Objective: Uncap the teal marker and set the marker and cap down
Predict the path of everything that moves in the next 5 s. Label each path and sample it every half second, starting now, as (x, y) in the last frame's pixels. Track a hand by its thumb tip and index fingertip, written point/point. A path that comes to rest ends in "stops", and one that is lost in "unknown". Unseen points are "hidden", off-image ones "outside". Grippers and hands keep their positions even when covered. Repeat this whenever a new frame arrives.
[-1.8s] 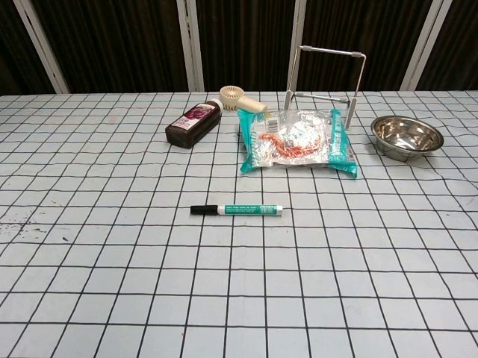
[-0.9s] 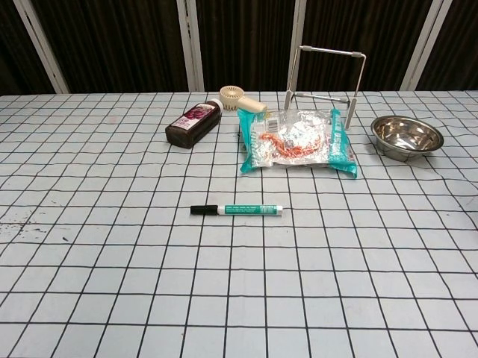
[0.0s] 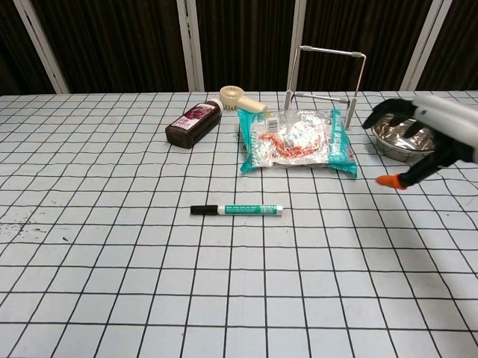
teal marker: (247, 210) (247, 210) (247, 210) (247, 210) (248, 211) (247, 211) (246, 210) (244, 201) (252, 170) (258, 108) (222, 80)
black marker cap: (204, 210) (204, 210) (204, 210) (204, 210) (205, 212) (204, 212) (202, 212) (201, 206) (201, 175) (194, 108) (152, 80)
right robot hand: (378, 180)/(364, 126) (288, 202)/(280, 166) (250, 215)/(247, 189) (254, 216)/(254, 196) (256, 215)/(257, 199) (255, 216)/(257, 202) (253, 216)/(255, 203) (251, 208)/(254, 194) (259, 177)/(262, 162) (268, 116)/(273, 98) (230, 87)/(237, 69)

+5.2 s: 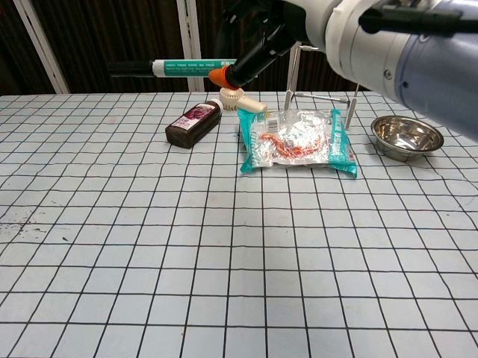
teal marker: (203, 68) (190, 66) (181, 63) (186, 64) (193, 66) (199, 67) (200, 66) (200, 69) (223, 81) (272, 117) (282, 176)
black marker cap: (131, 69) (115, 66) (105, 63) (110, 64) (119, 68) (125, 70) (124, 68) (114, 66) (79, 72) (21, 142) (69, 199)
left robot hand: outside (12, 81)/(22, 32) (75, 76)/(83, 34) (98, 75)/(103, 39) (115, 81)/(118, 52) (122, 81)/(122, 58) (116, 79)/(117, 56) (107, 78)/(106, 55) (73, 84)/(69, 61) (15, 152)/(13, 132) (63, 208)/(61, 193)
right robot hand: (211, 75)/(219, 57) (199, 73)/(207, 55) (190, 70)/(199, 51) (195, 71)/(204, 53) (202, 73)/(211, 55) (207, 74)/(216, 56) (209, 73)/(219, 55) (214, 76)/(223, 58) (238, 88)/(246, 71) (288, 125)/(294, 110) (300, 186)/(305, 172)

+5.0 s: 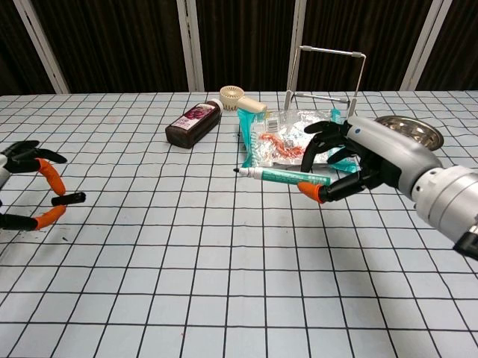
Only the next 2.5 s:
teal marker: (282, 176) (287, 185) (289, 198) (288, 214) stops
black marker cap: (69, 199) (88, 209) (95, 215) stops
left robot hand: (63, 208)/(61, 193) (77, 203)/(75, 155) outside outside outside outside
right robot hand: (300, 186)/(305, 172) (303, 195)/(308, 181) (303, 206)/(308, 193) (300, 220)/(304, 207) (305, 222)/(302, 179) (458, 153)/(447, 115)

